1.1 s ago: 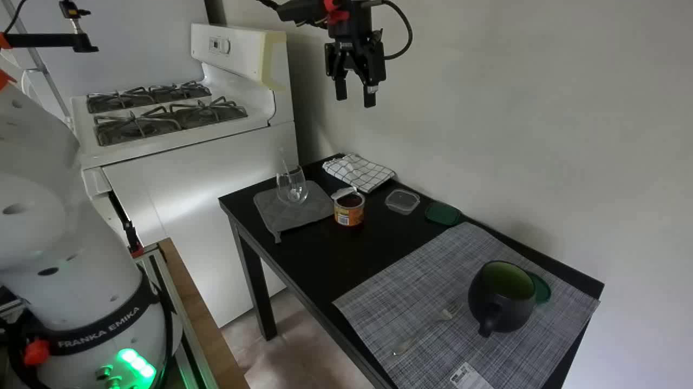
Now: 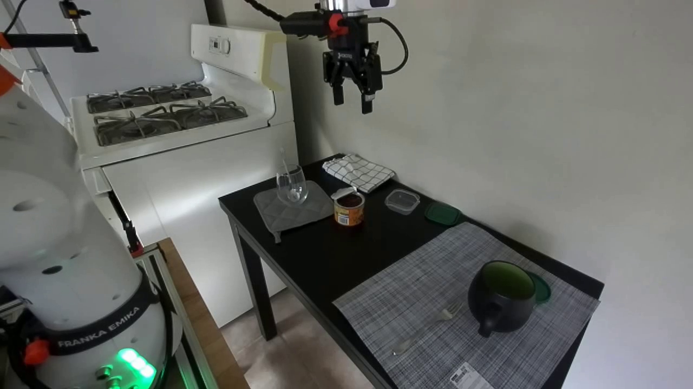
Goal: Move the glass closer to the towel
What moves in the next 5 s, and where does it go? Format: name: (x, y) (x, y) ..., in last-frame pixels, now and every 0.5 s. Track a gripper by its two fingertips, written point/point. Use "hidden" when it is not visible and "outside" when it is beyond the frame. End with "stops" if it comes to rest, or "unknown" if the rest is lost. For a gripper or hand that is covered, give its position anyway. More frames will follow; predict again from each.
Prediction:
clear drinking glass: (291, 186) (291, 186) (291, 186) (291, 186) (291, 186) (291, 185) (291, 182) (297, 176) (323, 154) (344, 152) (366, 171)
metal spoon: (289, 177) (289, 177) (289, 177) (289, 177) (289, 177) (290, 176) (294, 174) (302, 167) (328, 147) (349, 144) (370, 163)
gripper: (368, 113)/(341, 106) (337, 143)/(311, 129) (330, 146)/(304, 130) (311, 152)/(285, 142) (314, 160)/(288, 153) (312, 175)/(295, 171) (307, 178)/(305, 178) (310, 172)/(308, 172) (341, 146)/(340, 146) (357, 143)/(356, 143) (384, 169)/(383, 169)

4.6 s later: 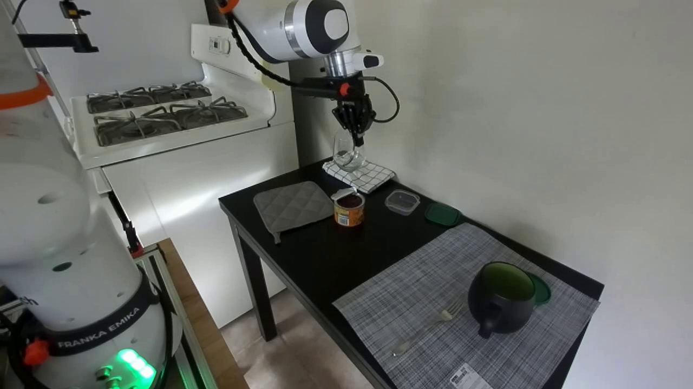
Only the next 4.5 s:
clear drinking glass: (348, 151) (371, 176) (394, 201) (409, 217) (410, 215) (410, 213) (408, 215) (404, 217) (400, 220) (398, 220)
metal spoon: (353, 144) (374, 168) (395, 192) (409, 207) (410, 206) (410, 205) (408, 206) (404, 208) stops
gripper: (361, 145)/(360, 144) (388, 177)/(388, 177) (414, 203)/(413, 202) (409, 215)/(409, 214) (408, 215)/(408, 214) (412, 214)/(412, 214) (411, 218)/(411, 217) (409, 220)/(409, 219) (403, 220)/(403, 220) (403, 222)/(402, 215)

